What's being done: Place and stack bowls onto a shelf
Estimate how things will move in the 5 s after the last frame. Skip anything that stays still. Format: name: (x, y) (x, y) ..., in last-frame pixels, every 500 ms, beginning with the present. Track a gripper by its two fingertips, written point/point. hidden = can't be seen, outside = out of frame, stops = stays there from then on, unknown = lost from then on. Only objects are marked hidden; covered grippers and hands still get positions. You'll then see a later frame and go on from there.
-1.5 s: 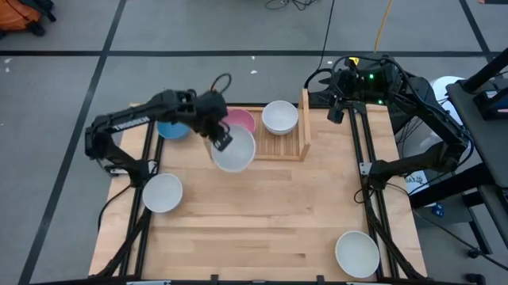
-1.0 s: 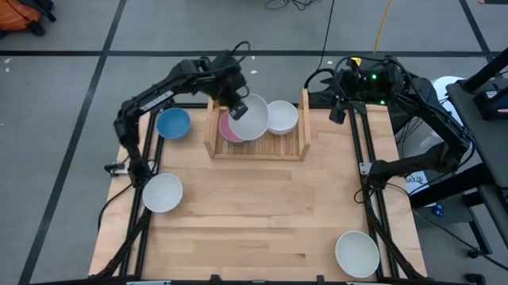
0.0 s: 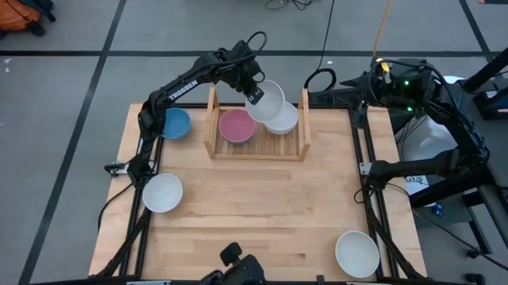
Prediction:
white bowl: (265, 101) (269, 104) (274, 107) (275, 111) (277, 114) (278, 114) (278, 114) (279, 115) (281, 115) (284, 112) (279, 116)
robot's left gripper: (256, 90)/(257, 90) (263, 92)/(263, 93) (268, 96)/(268, 96) (268, 101)/(268, 101) (269, 104)/(270, 104) (269, 102)/(271, 103) (271, 97)/(272, 99) (274, 100)/(275, 101) (271, 103)/(273, 105) (274, 101)/(275, 102) (270, 103)/(271, 104)

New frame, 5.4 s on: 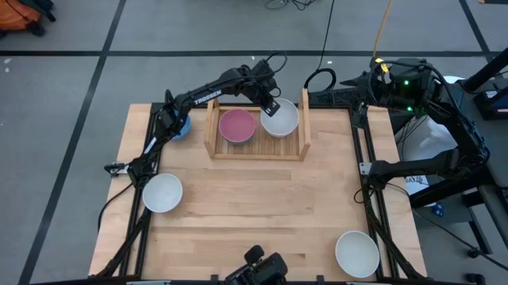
robot's left gripper: (271, 104)/(273, 106) (272, 102)/(275, 105) (273, 101)/(275, 103) (271, 109)/(271, 109) (266, 114)/(266, 114) (272, 105)/(272, 105) (276, 108)/(276, 108) (282, 116)/(282, 116) (285, 125)/(285, 125) (287, 118)/(287, 118) (270, 104)/(270, 104)

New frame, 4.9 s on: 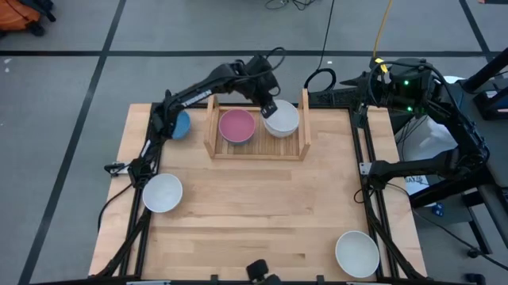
pale green bowl: (357, 254) (357, 254) (357, 254) (357, 254) (357, 254) (357, 254) (358, 257) (361, 260) (361, 260) (359, 259) (346, 257)
robot's left gripper: (275, 105)/(275, 105) (247, 102)/(247, 102) (217, 101)/(217, 102) (196, 100)/(197, 101) (188, 99)/(188, 100) stops
robot's right gripper: (337, 95)/(340, 84) (347, 111)/(350, 101) (349, 146)/(350, 138) (351, 185)/(351, 178) (362, 208)/(361, 200) (345, 227)/(344, 219) (349, 237)/(347, 228) (346, 242)/(344, 234) (353, 245)/(350, 236) (346, 246)/(344, 238) (339, 245)/(339, 244)

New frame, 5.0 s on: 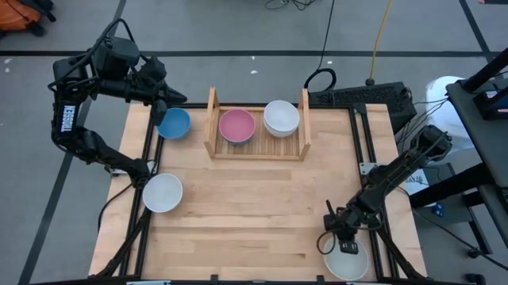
pale green bowl: (346, 257) (321, 247) (290, 196) (286, 158) (282, 121) (280, 94) (283, 108) stops
robot's right gripper: (339, 245)/(339, 244) (315, 232)/(315, 232) (285, 174)/(285, 174) (276, 115)/(276, 115) (274, 81)/(274, 81) (283, 83)/(283, 83) (286, 100)/(286, 100) (286, 105)/(286, 104) (284, 106)/(285, 103) (281, 102)/(283, 96) (278, 93)/(280, 86)

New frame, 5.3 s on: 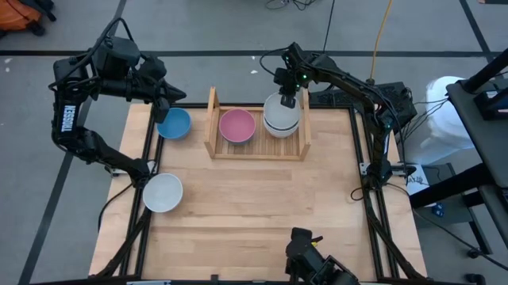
robot's left gripper: (186, 96)/(186, 96) (186, 96)/(186, 96) (186, 96)/(186, 96) (186, 96)/(186, 96) (186, 96)/(186, 96) (186, 96)/(186, 96) (186, 95)/(186, 95) (187, 94)/(188, 95) (183, 88)/(184, 89) (190, 128)/(192, 130) (170, 160)/(170, 163)
robot's right gripper: (280, 93)/(280, 91) (279, 96)/(279, 93) (277, 99)/(278, 92) (277, 93)/(277, 90) (277, 96)/(277, 96) (275, 99)/(275, 99) (271, 101)/(271, 101) (286, 89)/(286, 89) (304, 84)/(304, 84) (309, 85)/(309, 85) (310, 88)/(310, 88)

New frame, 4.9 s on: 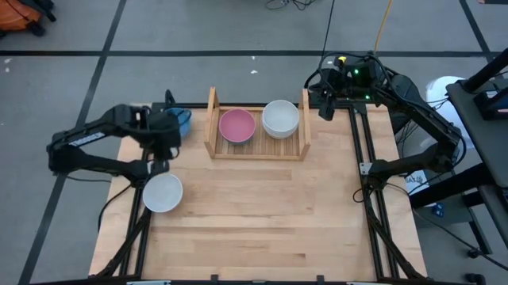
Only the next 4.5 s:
robot's left gripper: (173, 156)/(173, 159) (165, 171)/(165, 171) (163, 173)/(164, 176) (175, 174)/(174, 178) (179, 186)/(177, 190) (179, 193)/(177, 196) (182, 186)/(179, 189) (182, 189)/(179, 191) stops

